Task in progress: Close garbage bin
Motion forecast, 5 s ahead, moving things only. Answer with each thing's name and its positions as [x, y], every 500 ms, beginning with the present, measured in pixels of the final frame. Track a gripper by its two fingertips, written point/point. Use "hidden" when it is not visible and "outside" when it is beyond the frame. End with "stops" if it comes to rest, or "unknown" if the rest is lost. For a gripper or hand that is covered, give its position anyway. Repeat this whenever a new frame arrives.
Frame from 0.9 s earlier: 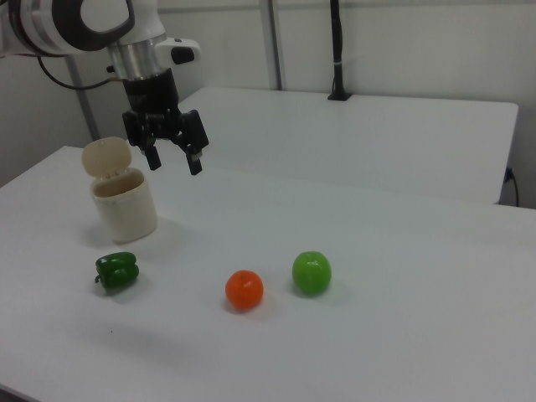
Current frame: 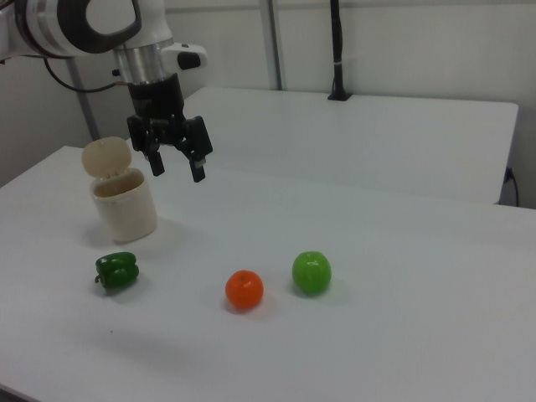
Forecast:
gripper: [200, 179]/[163, 174] [209, 183]/[173, 178] [200, 185]/[192, 183] [202, 180]/[201, 180] [183, 158]/[183, 158] [145, 122]/[145, 122] [122, 121]/[122, 121] [108, 128]/[108, 128] [104, 135]/[104, 135] [101, 144]/[101, 144] [109, 157]/[108, 157]

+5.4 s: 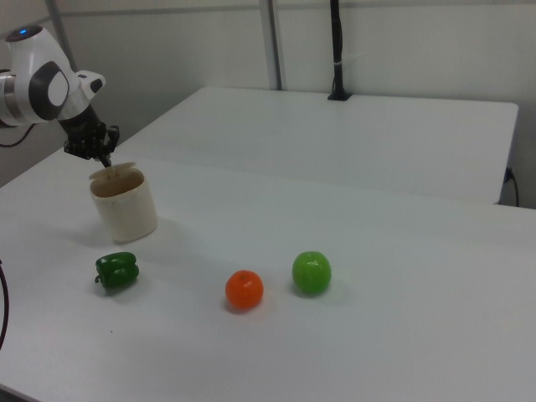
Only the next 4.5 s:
gripper: [110, 166]/[110, 166] [117, 180]/[117, 180] [122, 185]/[122, 186] [123, 187]/[122, 187] [123, 187]/[122, 187] [120, 184]/[120, 184] [121, 162]/[121, 162] [139, 155]/[138, 155] [169, 167]/[147, 164] unknown

